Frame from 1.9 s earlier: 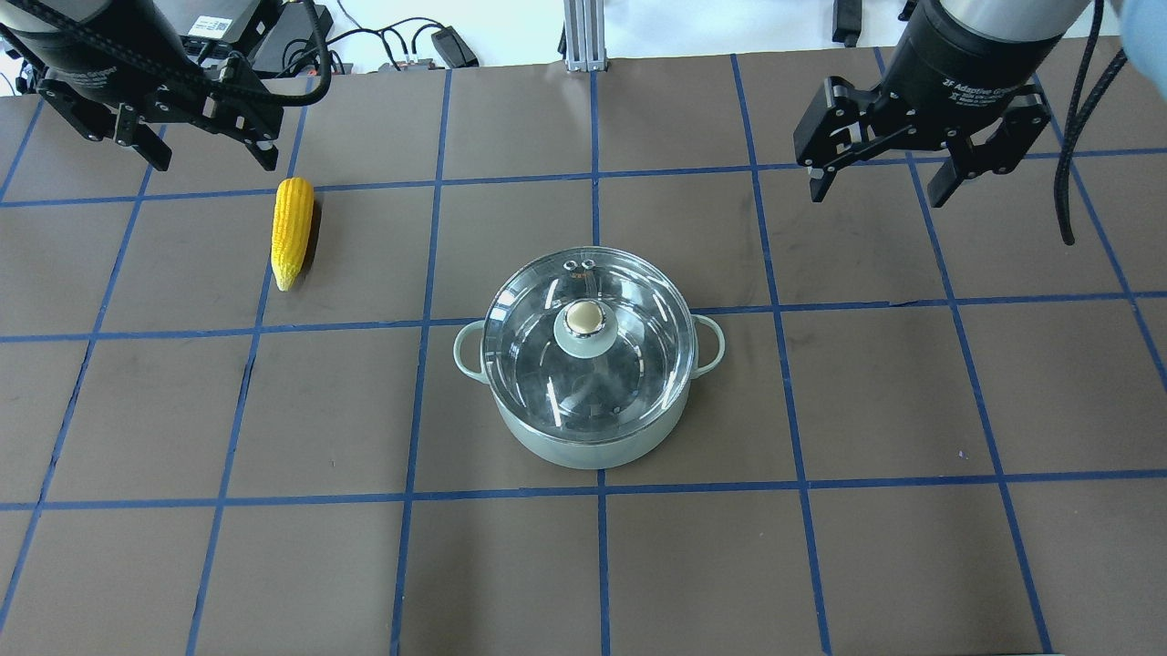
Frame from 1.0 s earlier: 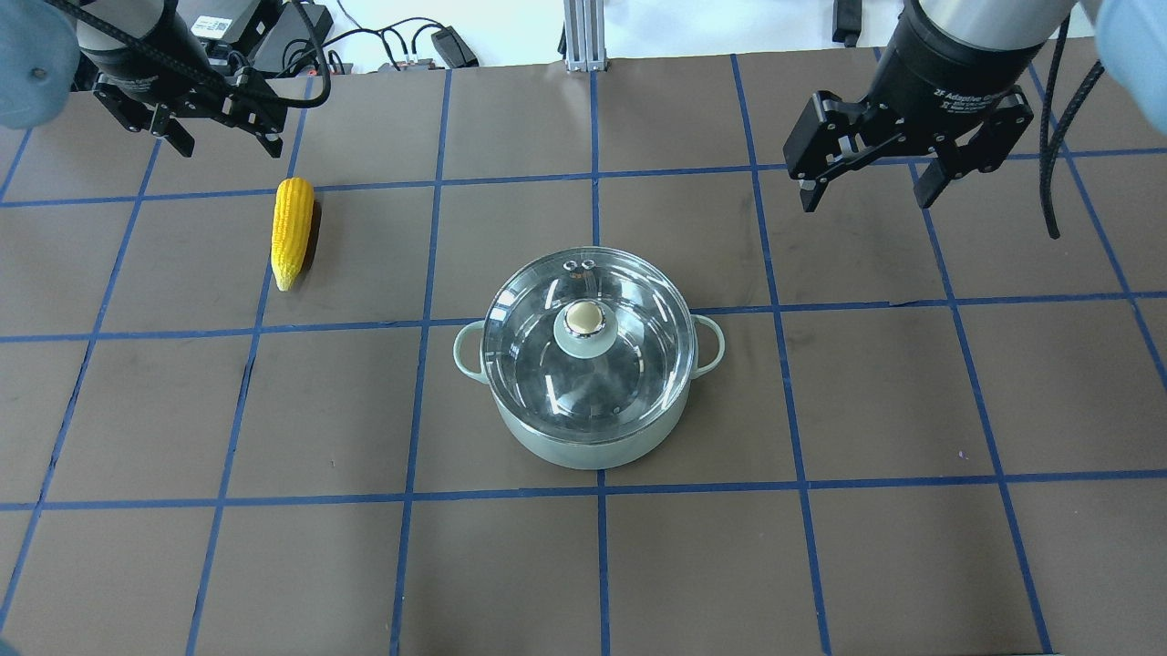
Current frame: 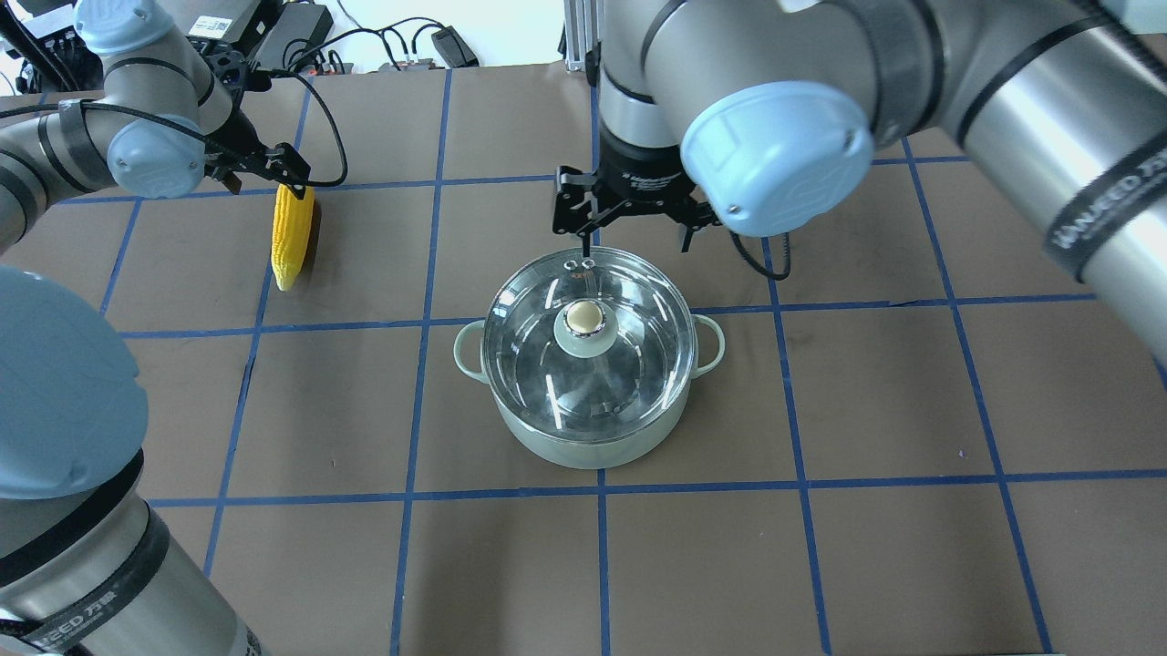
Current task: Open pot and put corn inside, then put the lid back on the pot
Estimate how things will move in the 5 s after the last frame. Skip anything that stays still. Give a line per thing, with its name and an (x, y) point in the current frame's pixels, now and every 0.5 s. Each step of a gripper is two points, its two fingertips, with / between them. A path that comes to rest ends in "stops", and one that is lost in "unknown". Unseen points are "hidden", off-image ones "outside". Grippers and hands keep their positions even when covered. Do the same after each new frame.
yellow corn cob: (292, 231) (292, 231) (289, 231) (281, 226) (255, 211) (250, 205) (284, 208) (362, 219) (440, 230) (503, 267) (546, 316)
glass pot lid with knob: (589, 343) (589, 343) (589, 343) (589, 343) (591, 341) (593, 331) (638, 316) (732, 294) (825, 272) (865, 263) (865, 265)
robot's left gripper: (242, 188)/(301, 192) (257, 211)/(314, 210) (271, 223)/(317, 221) (267, 210)/(295, 208) (249, 199)/(272, 197) (238, 193)/(261, 191) (269, 183)/(294, 180) (363, 178)/(390, 176) (424, 193)/(452, 192) (511, 248)/(539, 248) (543, 297)/(571, 297)
robot's right gripper: (598, 249)/(688, 245) (553, 293)/(635, 290) (553, 320)/(632, 319) (553, 322)/(627, 321) (567, 326)/(611, 325) (562, 319)/(605, 320) (611, 275)/(659, 278) (770, 227)/(824, 231) (845, 228)/(902, 232) stops

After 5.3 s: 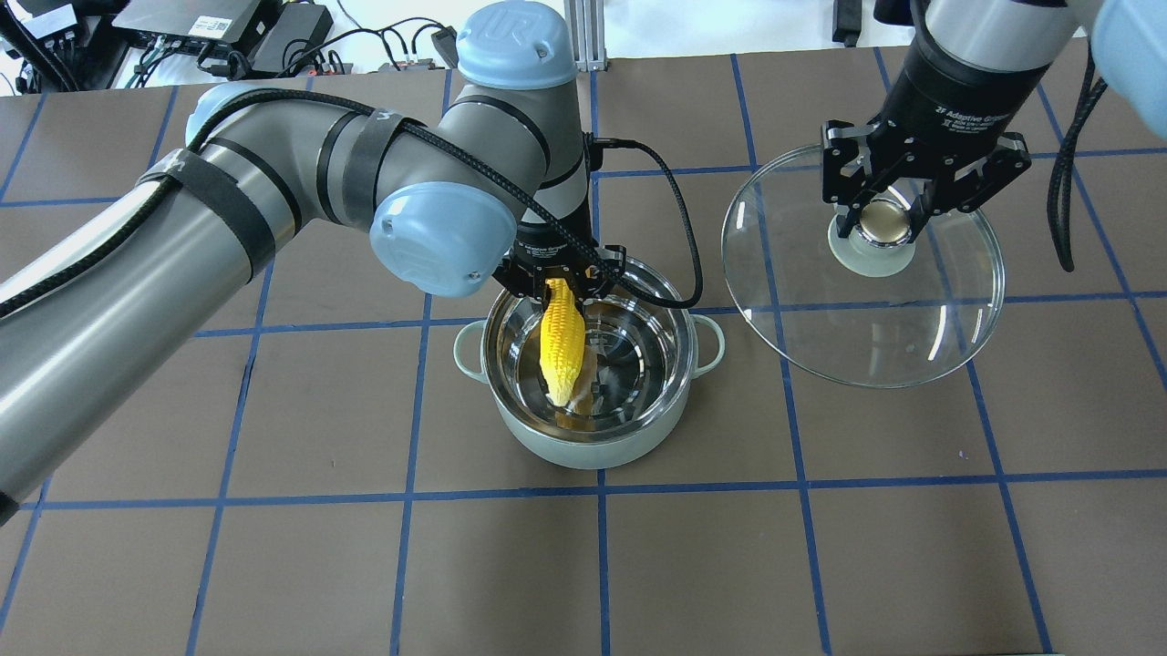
yellow corn cob: (562, 339) (571, 345) (585, 351) (584, 356) (578, 356) stops
glass pot lid with knob: (863, 266) (861, 266) (859, 266) (859, 266) (828, 269) (775, 277) (652, 308) (587, 326) (585, 333) stops
robot's left gripper: (552, 310)/(580, 310) (562, 314)/(589, 314) (577, 323)/(604, 324) (552, 316)/(622, 318) (480, 282)/(559, 278) (270, 190)/(356, 182) (195, 172)/(288, 163) (174, 163)/(272, 153) (174, 161)/(272, 152) (205, 161)/(300, 145) (206, 162)/(302, 143)
robot's right gripper: (843, 233)/(900, 238) (841, 234)/(897, 239) (840, 234)/(896, 239) (840, 234)/(896, 239) (840, 234)/(896, 239) (740, 253)/(793, 255) (591, 288)/(638, 291) (562, 296)/(606, 299) (560, 311)/(603, 313) (562, 316)/(604, 318) (563, 320)/(606, 322)

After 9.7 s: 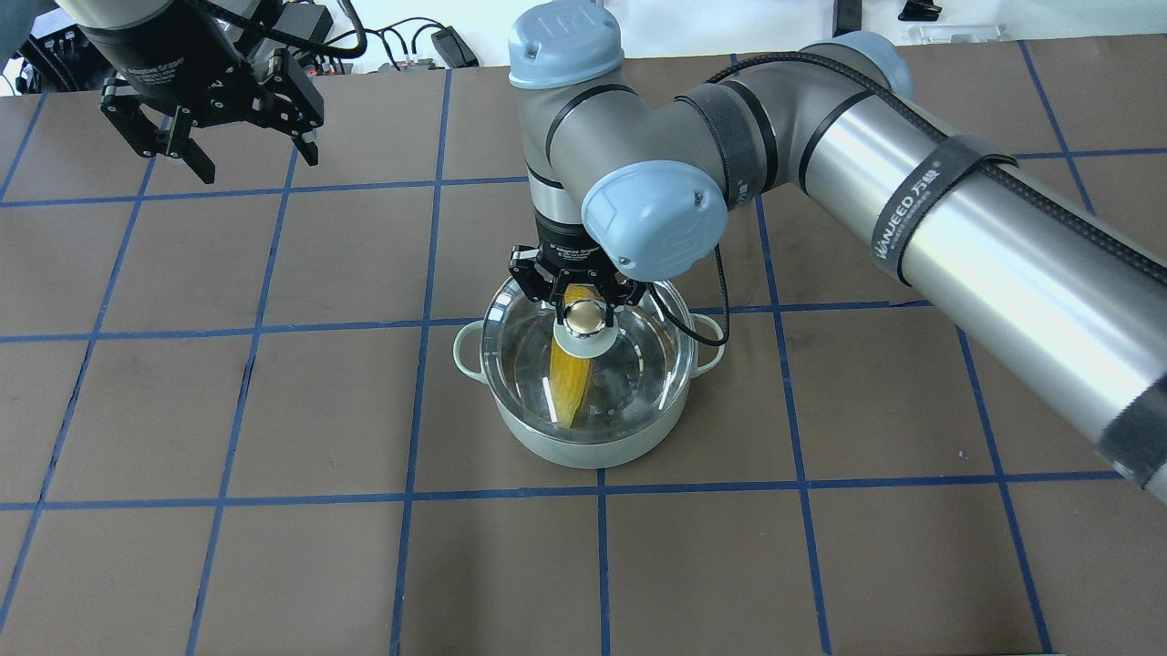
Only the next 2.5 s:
robot's right gripper: (565, 321)/(607, 324) (556, 320)/(610, 324) (567, 278)/(653, 287) (739, 197)/(839, 212) (834, 175)/(942, 188) (838, 180)/(947, 192)

